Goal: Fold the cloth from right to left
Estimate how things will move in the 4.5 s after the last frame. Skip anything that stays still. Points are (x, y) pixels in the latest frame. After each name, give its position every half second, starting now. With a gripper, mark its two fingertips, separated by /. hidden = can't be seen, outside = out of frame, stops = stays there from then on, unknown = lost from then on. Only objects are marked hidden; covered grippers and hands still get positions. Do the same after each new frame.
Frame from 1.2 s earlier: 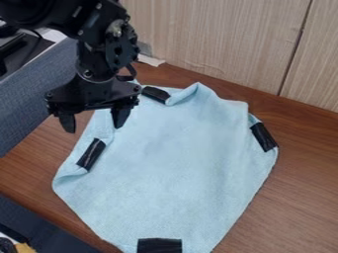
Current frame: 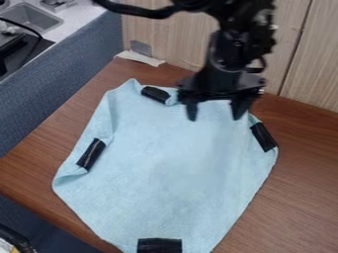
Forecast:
light blue cloth with black tape: (167, 163) (167, 163) (168, 163) (170, 162) (172, 162) (174, 162) (171, 165) (168, 168) (166, 170) (163, 170)
black robot gripper: (193, 120)/(236, 119) (238, 134)/(278, 136) (268, 143)/(302, 147) (274, 145)/(299, 147) (279, 147)/(295, 148) (276, 147)/(285, 147) (238, 141)/(247, 141) (200, 135)/(209, 134) (172, 145)/(183, 144) (151, 156)/(164, 156)

